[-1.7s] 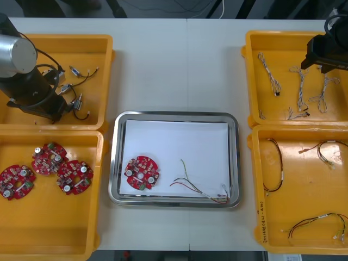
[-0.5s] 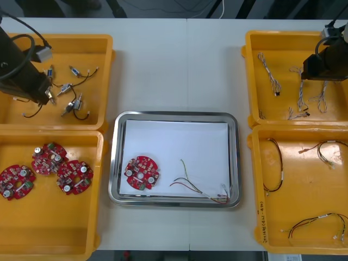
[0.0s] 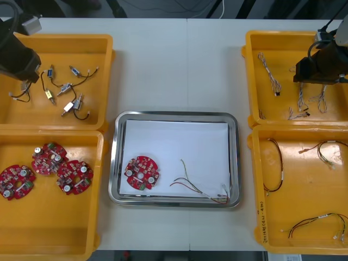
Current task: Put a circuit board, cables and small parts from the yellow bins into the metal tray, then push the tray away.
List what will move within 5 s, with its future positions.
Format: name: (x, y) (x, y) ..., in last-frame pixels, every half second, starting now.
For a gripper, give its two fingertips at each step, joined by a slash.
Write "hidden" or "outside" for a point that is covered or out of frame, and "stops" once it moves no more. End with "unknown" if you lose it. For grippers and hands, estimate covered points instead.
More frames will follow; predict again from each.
small solenoid with black lead: (27, 86) (40, 72) (69, 75) (115, 100) (137, 117) (141, 132) (142, 142) stops
white twisted cable: (300, 89) (300, 89) (300, 89) (300, 89) (301, 88) (303, 86) (307, 77) (314, 58) (308, 53) (283, 69) (244, 100)
robot's left gripper: (36, 82)/(30, 80) (43, 64)/(37, 62) (67, 70)/(61, 69) (127, 98)/(120, 97) (148, 115)/(142, 113) (151, 127)/(145, 126) (147, 141)/(142, 139) (147, 144)/(135, 141) (149, 144)/(133, 139) (133, 134)/(116, 131) (121, 116)/(102, 113)
robot's right gripper: (294, 81)/(309, 83) (291, 83)/(307, 85) (293, 82)/(308, 83) (293, 86)/(308, 88) (298, 86)/(301, 86) (299, 88)/(299, 88) (310, 76)/(310, 76) (325, 56)/(326, 56) (314, 50)/(314, 50) (281, 70)/(281, 70) (242, 102)/(243, 101)

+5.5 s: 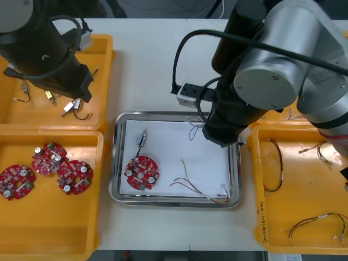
small solenoid with black lead: (70, 105) (70, 105) (70, 105) (70, 105) (70, 105) (70, 105) (70, 105) (70, 105) (70, 106) (68, 105) (61, 98)
white twisted cable: (215, 132) (207, 134) (199, 136) (200, 136) stops
robot's left gripper: (89, 101)/(71, 96) (66, 87)/(49, 82) (49, 96)/(37, 85) (50, 90)/(37, 81) (54, 91)/(42, 83) (65, 104)/(53, 96) (74, 113)/(62, 105) (78, 117)/(67, 109) (74, 114)/(71, 112) (70, 116)/(67, 114) (63, 109)/(60, 107)
robot's right gripper: (215, 129)/(215, 129) (204, 141)/(204, 141) (197, 134)/(198, 134) (195, 136)/(196, 135) (194, 144)/(201, 131) (204, 150)/(212, 135) (200, 131)/(210, 115) (243, 95)/(256, 81) (299, 76)/(318, 66) (336, 95)/outside outside

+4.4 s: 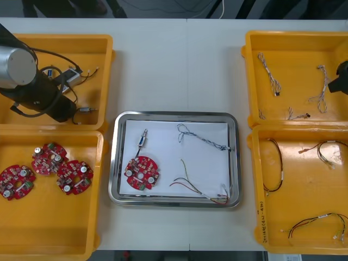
small solenoid with black lead: (70, 107) (63, 99) (59, 95) hidden hidden hidden hidden hidden hidden (155, 135) (155, 135)
robot's left gripper: (72, 116)/(69, 114) (65, 110)/(61, 108) (55, 107)/(52, 105) (59, 102)/(55, 101) (101, 98)/(97, 97) (140, 108)/(135, 108) (156, 133)/(151, 132) (161, 142)/(156, 141) (165, 144)/(151, 140) (167, 144)/(150, 139) (156, 125)/(138, 122)
robot's right gripper: (329, 89)/outside outside outside (340, 126)/outside (339, 129)/outside (339, 130)/outside stops

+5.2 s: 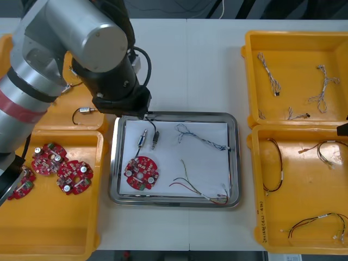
robot's left gripper: (142, 118)/(124, 117) (112, 85)/(93, 86) (69, 93)/(49, 92) (41, 115)/(20, 114) (22, 132)/outside (14, 137)/outside stops
robot's right gripper: (338, 132)/outside (335, 129)/outside (311, 134)/(332, 130) (273, 129)/(290, 120) (237, 149)/(250, 134) (220, 179)/(229, 159) (178, 187)/(184, 167) (169, 198)/(175, 178) (171, 211)/(174, 191) (172, 212)/(174, 193) (175, 211)/(176, 191)

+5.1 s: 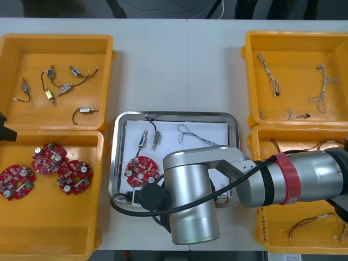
small solenoid with black lead: (141, 143) (141, 141) (141, 139) (144, 135) (144, 134) (144, 129) (144, 120) (142, 108) (144, 96) (148, 85) (148, 76)
small solenoid with black lead: (155, 135) (155, 133) (155, 131) (158, 127) (158, 126) (158, 121) (158, 112) (156, 100) (157, 89) (161, 78) (161, 70)
white twisted cable: (202, 138) (202, 135) (201, 133) (203, 131) (204, 129) (204, 125) (203, 116) (201, 104) (201, 93) (204, 83) (204, 75)
metal tray: (175, 159) (175, 156) (175, 154) (176, 151) (177, 150) (177, 144) (177, 134) (174, 122) (175, 109) (178, 98) (177, 89)
round red circuit board: (142, 173) (142, 171) (142, 168) (144, 165) (144, 163) (145, 158) (145, 148) (143, 135) (144, 122) (147, 110) (147, 101)
multicoloured wire harness: (200, 188) (200, 185) (200, 182) (201, 180) (201, 179) (202, 172) (202, 162) (199, 149) (199, 135) (201, 123) (199, 114)
robot's right gripper: (175, 211)/(176, 191) (173, 207)/(174, 188) (173, 206)/(174, 187) (176, 197)/(176, 192) (176, 196)/(176, 191) (175, 189)/(176, 184) (177, 178)/(177, 173) (174, 163)/(174, 158) (173, 147)/(173, 143) (177, 135)/(177, 131) (176, 126)/(177, 122)

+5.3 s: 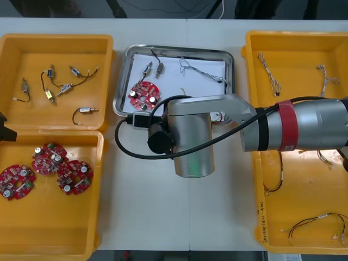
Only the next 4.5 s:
small solenoid with black lead: (146, 72) (147, 70) (145, 65) (152, 59) (158, 52) stops
small solenoid with black lead: (159, 66) (159, 63) (157, 59) (164, 52) (171, 46) (169, 45) stops
white twisted cable: (202, 72) (202, 67) (200, 60) (206, 56) (212, 52) stops
metal tray: (175, 84) (176, 80) (177, 74) (182, 68) (186, 62) (185, 62) stops
round red circuit board: (145, 96) (146, 94) (146, 89) (152, 82) (157, 75) (156, 74) stops
multicoloured wire harness: (196, 110) (200, 105) (202, 97) (205, 92) (208, 87) (206, 86) stops
robot's right gripper: (170, 120)/(171, 117) (174, 117)/(174, 113) (176, 110)/(176, 107) (185, 99)/(185, 96) (186, 96)/(186, 92) (180, 97)/(180, 94) (179, 103)/(180, 87) (173, 107)/(176, 89) (177, 122)/(181, 102) (199, 126)/(211, 107)

